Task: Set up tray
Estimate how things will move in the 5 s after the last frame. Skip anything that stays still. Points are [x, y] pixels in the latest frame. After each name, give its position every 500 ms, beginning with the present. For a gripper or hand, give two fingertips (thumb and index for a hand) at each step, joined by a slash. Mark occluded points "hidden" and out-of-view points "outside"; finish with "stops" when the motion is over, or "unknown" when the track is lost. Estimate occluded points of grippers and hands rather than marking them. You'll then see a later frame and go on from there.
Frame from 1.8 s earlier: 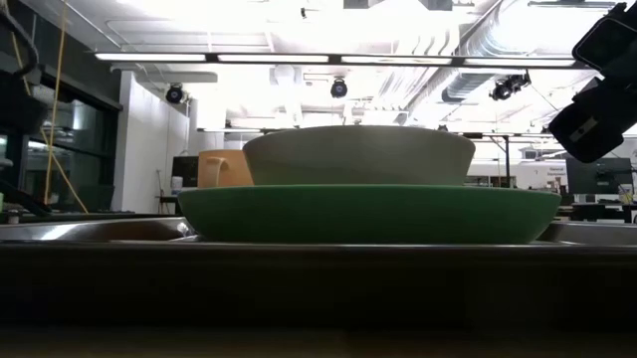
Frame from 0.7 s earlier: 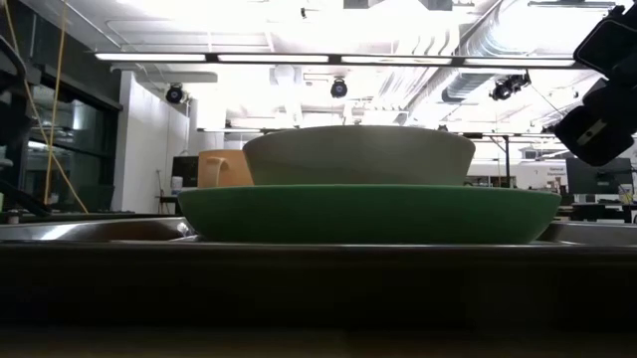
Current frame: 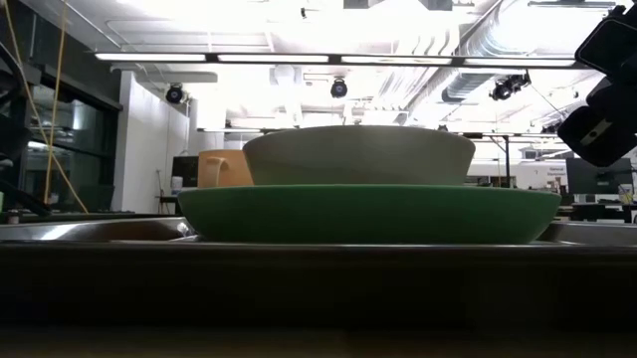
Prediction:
red cloth napkin: hidden hidden [12, 222] [36, 209] [42, 173] [46, 133] [76, 80] [117, 32] hidden hidden hidden
robot's left gripper: outside outside outside outside outside outside [61, 6]/[61, 6] outside outside outside outside
robot's right gripper: [633, 70]/[609, 92] [633, 69]/[609, 92] [633, 69]/[609, 92] [633, 69]/[609, 92] [633, 69]/[609, 92] [629, 69]/[606, 92] [626, 68]/[606, 92] [603, 73]/[586, 95] [569, 69]/[556, 89] [548, 12]/[535, 33] [536, 20]/[525, 40]

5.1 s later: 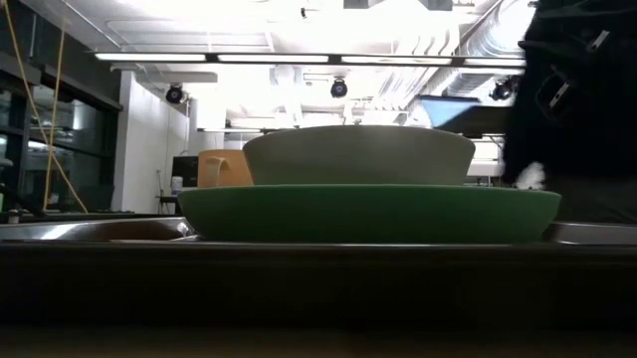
red cloth napkin: hidden hidden hidden [352, 4] [388, 15] [405, 22] [404, 25] [401, 28] [402, 31] [405, 32] [420, 30]
hand on the left: outside outside outside [157, 145]/[157, 152] [92, 149]/[89, 156] [49, 156]/[44, 161] [32, 158]/[25, 163] [58, 191]/[50, 201] outside outside outside
hand on the right: outside outside outside outside [176, 202]/[180, 212] [151, 195]/[156, 204] [139, 189]/[145, 198] outside outside outside outside
robot's left gripper: outside outside outside outside outside outside outside outside outside outside [347, 3]/outside
robot's right gripper: [536, 19]/[524, 39] [534, 9]/[522, 29] [529, 5]/[518, 24] outside/[514, 3] outside outside outside outside outside outside outside

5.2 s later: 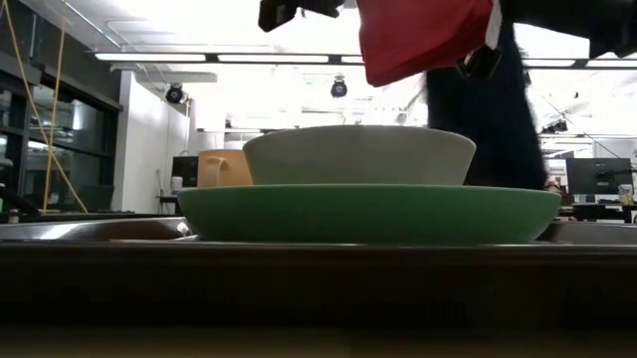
red cloth napkin: [426, 30] [479, 43] [518, 51] [536, 64] [556, 87] [579, 111] [571, 113] [566, 134] [557, 119] [560, 141] [573, 166]
robot's left gripper: [330, 18]/[334, 5] [271, 59]/[274, 50] [245, 63]/[246, 59] outside outside outside outside outside [179, 11]/[173, 4] [173, 27]/[167, 20] [173, 27]/[167, 20]
robot's right gripper: outside outside outside outside [549, 21]/[549, 21] [577, 43]/[577, 43] [564, 46]/[564, 46] [560, 64]/[560, 64] [546, 70]/[546, 70] [544, 84]/[544, 84] [551, 79]/[551, 79]

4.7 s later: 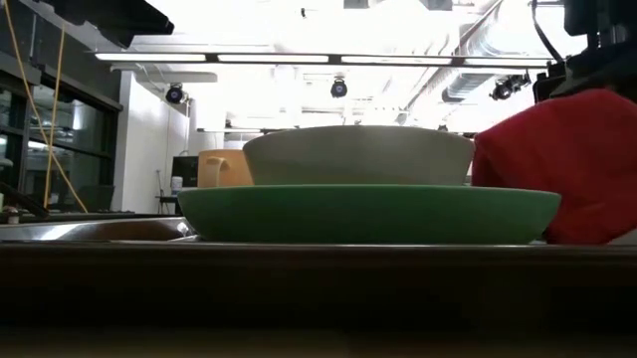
red cloth napkin: [567, 168] [577, 164] [584, 152] [595, 186] [601, 211] [589, 208] [593, 214] [593, 220] [593, 219] [593, 225] [593, 224]
robot's right gripper: [553, 97]/[553, 97] [565, 93]/[565, 93] [558, 57]/[558, 57] outside [620, 184]/[620, 184] [551, 184]/[551, 184] [557, 198]/[557, 198] [576, 216]/[576, 216] [582, 203]/[584, 205] [606, 207]/[621, 220] [613, 194]/[629, 208]

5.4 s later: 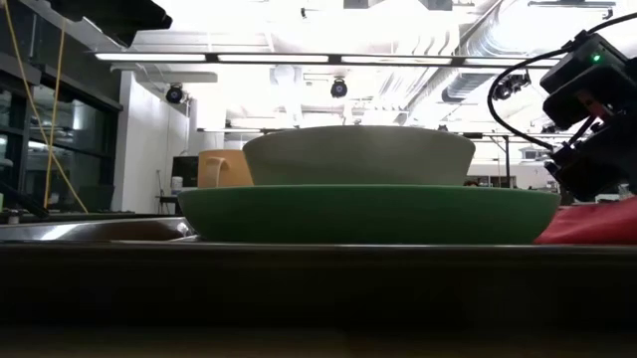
robot's right gripper: outside outside outside outside outside outside outside outside/[626, 213] outside/[632, 216] outside outside

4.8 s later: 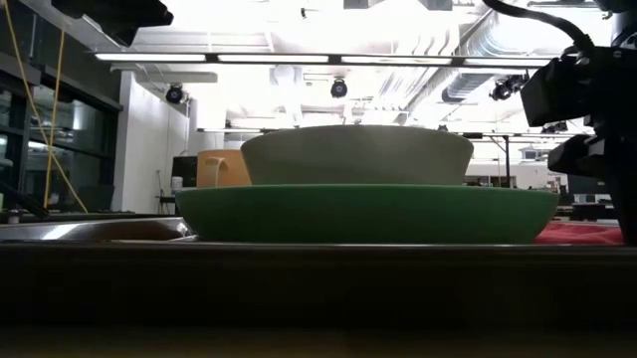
robot's right gripper: outside outside outside [629, 212]/[629, 212] outside outside outside outside outside outside outside

